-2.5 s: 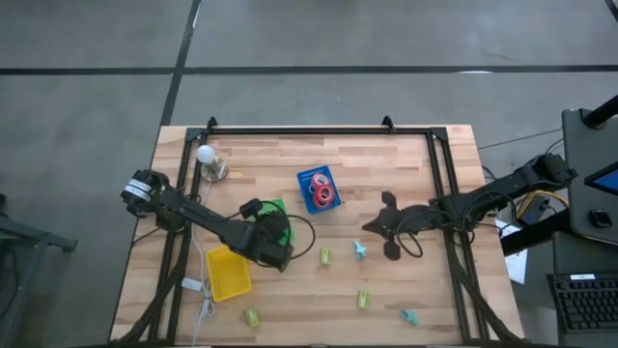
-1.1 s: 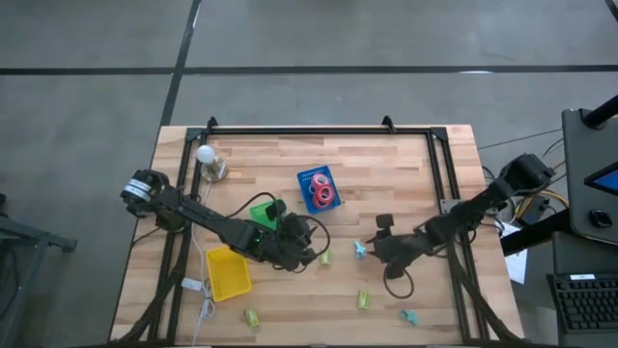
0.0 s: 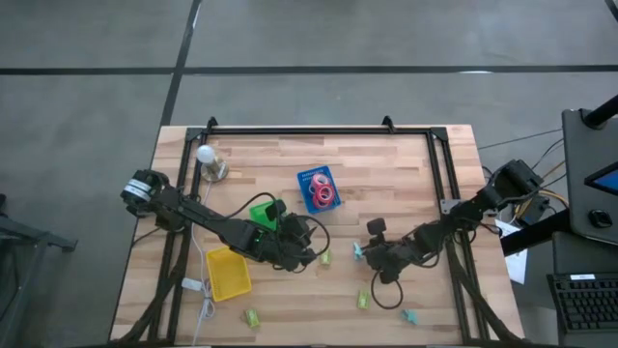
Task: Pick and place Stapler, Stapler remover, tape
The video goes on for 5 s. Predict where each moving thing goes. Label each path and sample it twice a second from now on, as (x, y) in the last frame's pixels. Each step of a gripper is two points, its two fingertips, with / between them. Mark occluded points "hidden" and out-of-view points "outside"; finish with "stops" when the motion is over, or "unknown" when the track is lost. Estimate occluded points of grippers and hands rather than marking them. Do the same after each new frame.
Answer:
teal staple remover: (357, 250) (345, 248) (332, 246) (330, 250) (330, 255) (329, 255) (328, 255) (324, 253) (319, 249) (315, 246) hidden
robot's left gripper: (310, 217)/(316, 225) (309, 219)/(315, 227) (311, 225)/(316, 235) (323, 233)/(326, 244) (325, 237)/(327, 247) (323, 235)/(325, 244) (327, 241)/(328, 250) (327, 244)/(327, 248) (327, 246)/(327, 247) (304, 233)/(304, 233) (272, 213)/(272, 213)
robot's right gripper: (362, 252)/(362, 250) (358, 249)/(358, 249) (335, 239)/(335, 239) (333, 245)/(333, 245) (332, 247)/(332, 247) (333, 246)/(333, 246) (331, 246)/(331, 246) (330, 246)/(330, 246) (330, 245)/(330, 245) (340, 245)/(339, 240) (348, 244)/(348, 236)

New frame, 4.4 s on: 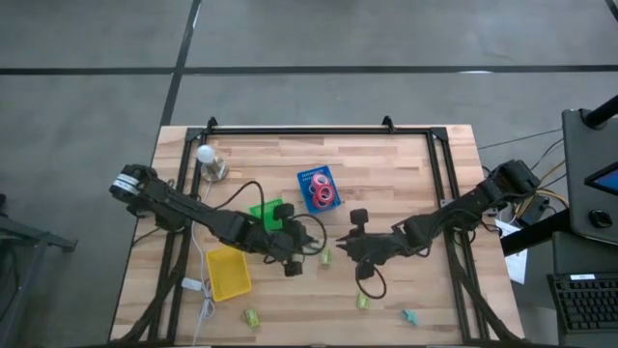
teal staple remover: (315, 246) hidden hidden hidden (274, 215) stops
teal staple remover: (409, 316) (409, 316) (409, 316) (409, 316) (409, 316) (409, 316) (409, 316) (409, 316) (409, 316) (409, 316) (386, 290)
robot's left gripper: (313, 238)/(313, 238) (272, 211)/(273, 212) (273, 211)/(273, 212) (289, 210)/(294, 216) (330, 225)/(332, 236) (337, 231)/(339, 242) stops
robot's right gripper: (337, 245)/(337, 242) (346, 244)/(346, 236) (361, 255)/(360, 247) (377, 261)/(376, 255) (395, 282)/(395, 277) (421, 307)/(420, 303) (417, 315)/(416, 310) (415, 317)/(415, 310) (416, 321)/(415, 316) (412, 316)/(412, 316) (389, 300)/(389, 300)

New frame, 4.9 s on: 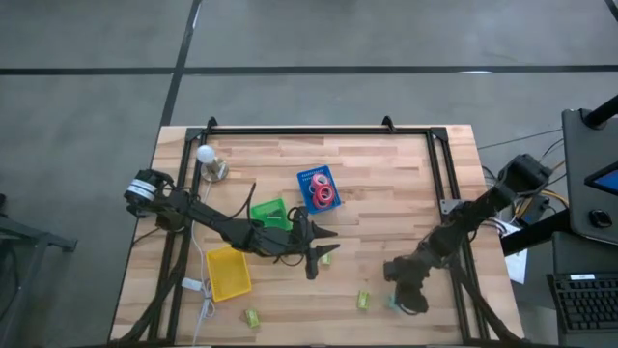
teal staple remover: (394, 304) (354, 237) (348, 220) (345, 221) (343, 221) (343, 222) (342, 223) (340, 225) hidden hidden hidden
robot's left gripper: (336, 233)/(339, 243) (334, 236)/(336, 247) (335, 226)/(337, 236) (336, 224)/(339, 235) (339, 224)/(341, 233) (340, 224)/(341, 226) (340, 228)/(340, 228) (329, 226)/(329, 226) (278, 215)/(278, 215) (273, 218)/(273, 219) (276, 214)/(282, 221)
robot's right gripper: (397, 306)/(397, 306) (360, 245)/(360, 245) (353, 227)/(353, 227) (347, 229)/(347, 229) (347, 227)/(347, 227) (347, 227)/(347, 227) (347, 229)/(347, 229) (347, 236)/(348, 230) (347, 241)/(348, 232) stops

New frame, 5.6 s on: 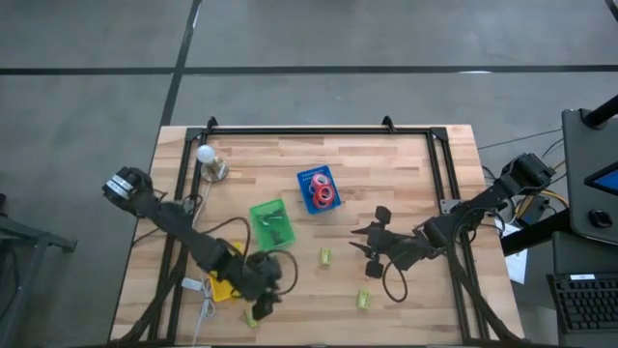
robot's left gripper: (280, 291)/(281, 302) (271, 310)/(275, 320) (272, 329)/(276, 342) (270, 312)/(274, 326) (253, 333)/(264, 339) (231, 325)/(244, 331) (210, 303)/(219, 314) (205, 277)/(212, 289) (205, 301)/(218, 309) (250, 321)/(263, 324) (247, 320)/(260, 323)

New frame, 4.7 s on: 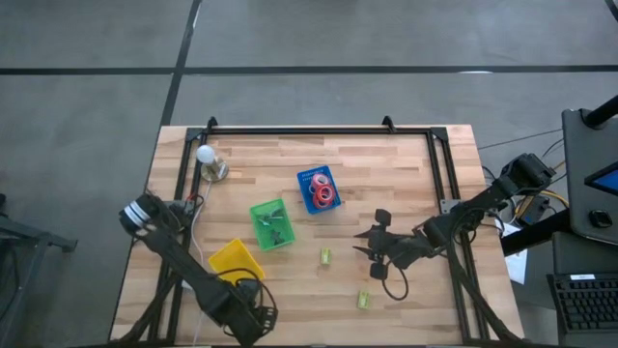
robot's left gripper: (249, 320)/(262, 323) (244, 321)/(257, 325) (239, 325)/(252, 330) (243, 326)/(246, 327) (263, 324)/(265, 325) (240, 290)/(243, 292) (228, 266)/(232, 269) (228, 261)/(237, 267) (257, 250)/(269, 259) (284, 251)/(295, 263) (287, 252)/(298, 264)
robot's right gripper: (354, 246)/(355, 238) (353, 247)/(355, 238) (353, 247)/(355, 238) (354, 248)/(355, 239) (353, 248)/(355, 239) (353, 248)/(354, 239) (355, 256)/(355, 247) (366, 279)/(362, 271) (370, 296)/(360, 283) (372, 301)/(359, 287) (369, 301)/(359, 292)

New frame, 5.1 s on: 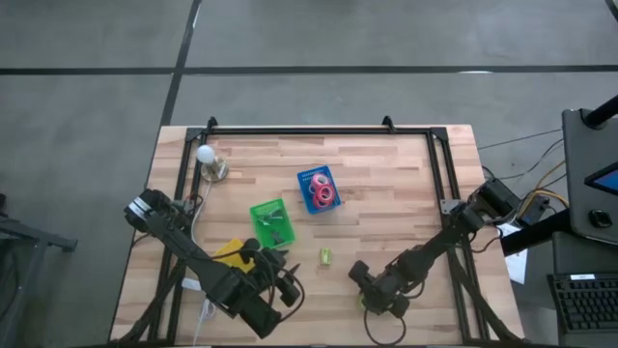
light green stapler: (363, 300) (352, 287) (333, 266) (323, 257) (320, 255) (318, 256) stops
robot's left gripper: (288, 251)/(299, 263) (296, 252)/(307, 264) (303, 247)/(314, 258) (308, 250)/(319, 262) (309, 246)/(320, 258) (314, 252)/(318, 256) (308, 249)/(312, 254) (292, 259)/(293, 260) (307, 254)/(311, 266) (313, 251)/(314, 266) (314, 255)/(316, 269)
robot's right gripper: (369, 301)/(360, 293) (358, 287)/(354, 282) (336, 263)/(334, 257) (329, 254)/(328, 248) (325, 255)/(324, 248) (324, 254)/(323, 247) (326, 257)/(326, 242) (337, 270)/(335, 254) (346, 275)/(344, 258) (360, 271)/(359, 266) (378, 254)/(378, 254)

